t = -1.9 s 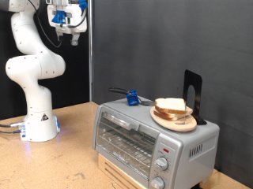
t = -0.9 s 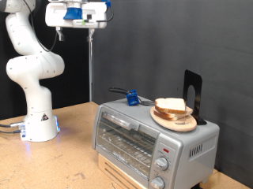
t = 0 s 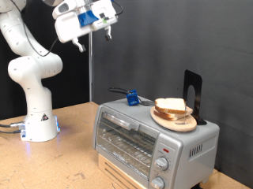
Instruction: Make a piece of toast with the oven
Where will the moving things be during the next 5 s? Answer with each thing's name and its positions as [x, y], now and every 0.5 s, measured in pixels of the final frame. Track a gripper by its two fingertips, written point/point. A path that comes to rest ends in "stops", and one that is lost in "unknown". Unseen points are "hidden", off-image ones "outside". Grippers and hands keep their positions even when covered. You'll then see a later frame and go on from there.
glass toaster oven door: [124, 141] [124, 141] [124, 141] [124, 141] [124, 141] [124, 141] [124, 141] [123, 142] [119, 144] [116, 147] [113, 150]
gripper: [85, 50]/[107, 41] [90, 57]/[109, 47] [87, 81]/[107, 70] [92, 92]/[112, 81] [97, 89]/[114, 76] [96, 101]/[112, 87] [94, 118]/[111, 106] [89, 127]/[107, 115] [82, 130]/[101, 118] [76, 133]/[97, 121] [72, 145]/[95, 133]

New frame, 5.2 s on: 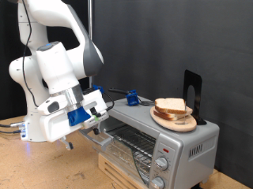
glass toaster oven door: [112, 152] [112, 152] [111, 152] [110, 154] [109, 155] [108, 156] [105, 161] [103, 167] [100, 173] [99, 177] [99, 179]
gripper: [73, 147]/[96, 135] [71, 153]/[94, 140] [68, 156]/[91, 144] [70, 151]/[92, 138] [66, 148]/[88, 136] [60, 150]/[83, 138] [47, 157]/[72, 146] [45, 169]/[71, 158] [41, 180]/[68, 170] [40, 187]/[67, 178] [39, 187]/[64, 178]

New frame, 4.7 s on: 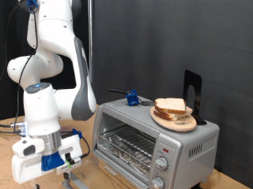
gripper: outside/[65, 179] [34, 187]/[60, 178] [40, 180]/[64, 168] [56, 151]/[73, 133] [61, 122]/[77, 102] [70, 109]/[83, 88] [97, 93]/[105, 75] [104, 89]/[109, 73] [117, 75]/[114, 65] [121, 75]/[119, 67] [126, 80]/[124, 73]

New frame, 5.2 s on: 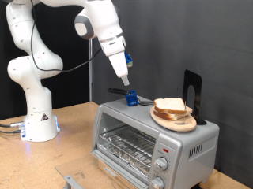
gripper: [127, 83]/[125, 77] [128, 95]/[127, 88] [131, 103]/[130, 95] [134, 101]/[133, 95] [134, 100]/[133, 96] [134, 100]/[133, 96] [133, 103]/[132, 95] [133, 103]/[132, 94] [132, 102]/[130, 93] [131, 102]/[129, 94] [130, 103]/[129, 95]

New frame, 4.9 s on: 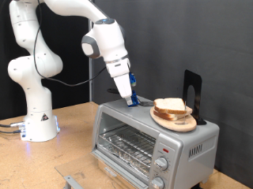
spatula with black handle and blue grip block: [133, 98] [133, 98] [133, 98] [133, 98] [133, 98] [133, 98] [133, 98] [133, 98] [133, 97] [135, 94] [130, 86]
gripper: [130, 103]/[129, 95] [131, 102]/[129, 96] [131, 101]/[130, 96] [131, 101]/[130, 96] [131, 103]/[129, 96] [131, 103]/[129, 95] [132, 103]/[130, 95] [132, 102]/[130, 94] [132, 101]/[130, 97] [134, 98]/[132, 94] [134, 90]/[132, 86]

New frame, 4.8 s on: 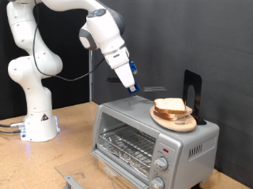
spatula with black handle and blue grip block: [135, 85] [123, 88] [110, 90] [95, 94] [95, 95] [99, 96] [106, 98] [114, 98] [118, 98] [121, 97] [121, 95]
gripper: [133, 90]/[132, 86] [130, 90]/[130, 87] [105, 94]/[108, 90] [85, 99]/[89, 94] [89, 99]/[92, 95] [94, 100]/[97, 95] [101, 102]/[104, 97] [109, 103]/[111, 98] [114, 103]/[116, 98] [116, 102]/[118, 97] [116, 99]/[118, 95]

